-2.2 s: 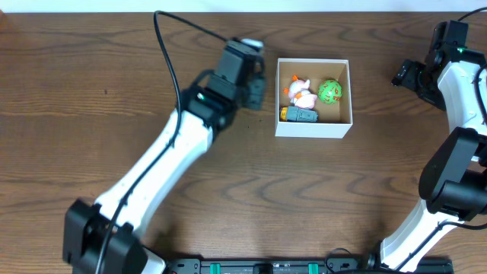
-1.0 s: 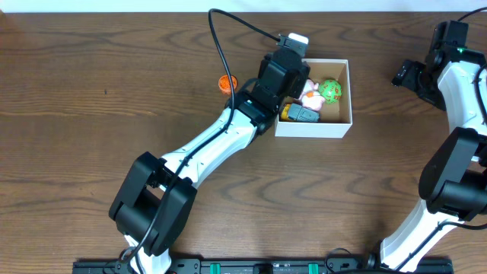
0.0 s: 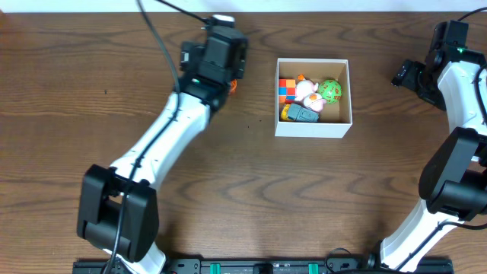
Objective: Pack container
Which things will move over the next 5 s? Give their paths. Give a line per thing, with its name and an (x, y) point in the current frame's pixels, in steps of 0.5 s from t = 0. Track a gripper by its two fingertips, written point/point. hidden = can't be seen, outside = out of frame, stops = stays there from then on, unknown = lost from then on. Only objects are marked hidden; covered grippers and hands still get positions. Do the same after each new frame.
round orange toy: (228, 84) (228, 84) (228, 84) (228, 84) (228, 84) (228, 84) (228, 84) (228, 84) (224, 84) (227, 76) (230, 68)
robot's left gripper: (188, 46)/(226, 52) (177, 59)/(215, 66) (199, 67)/(233, 73) (206, 72)/(238, 76) (208, 78)/(239, 83) (208, 79)/(239, 84) (209, 81)/(239, 86) (211, 80)/(237, 84) (215, 80)/(233, 83) (217, 81)/(233, 83) (224, 63)/(242, 66)

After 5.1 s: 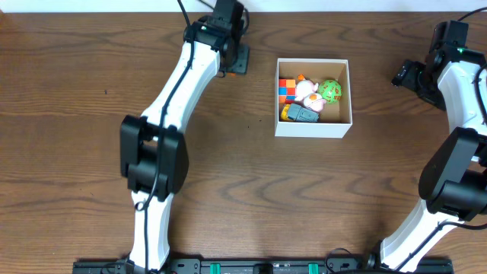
round orange toy: (231, 67) hidden hidden hidden (299, 73) stops
robot's left gripper: (227, 58)/(245, 62) (288, 63)/(306, 73) (297, 80)/(320, 94) (285, 70)/(312, 84) (232, 57)/(262, 66) (175, 68)/(210, 74) (152, 97)/(194, 100) (147, 134)/(189, 132) (154, 140)/(192, 133) (157, 132)/(196, 127) (140, 134)/(182, 133)

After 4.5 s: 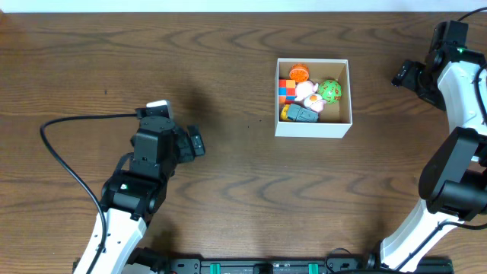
robot's left gripper: (158, 132)/(197, 128) (138, 135)/(179, 134) (133, 137)/(174, 139) (124, 141)/(168, 146) (132, 145)/(175, 150) (138, 149)/(178, 153) (137, 153)/(177, 155) stops
robot's right gripper: (402, 83)/(435, 100) (402, 83)/(435, 100) (402, 83)/(435, 100) (402, 83)/(435, 100) (402, 83)/(435, 100) (402, 83)/(435, 100) (402, 83)/(435, 100) (402, 83)/(435, 100) (402, 83)/(435, 100) (402, 83)/(435, 100) (375, 60)/(414, 73)

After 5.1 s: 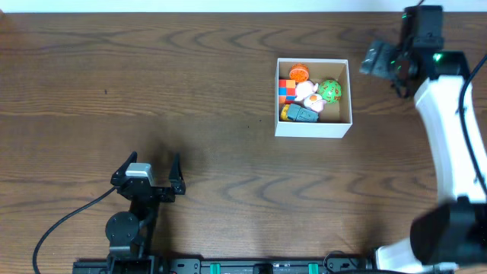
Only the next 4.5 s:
robot's right gripper: (366, 60)/(406, 73) (337, 87)/(378, 94) (345, 136)/(382, 140) (343, 147)/(383, 142) (346, 152)/(388, 147) stops

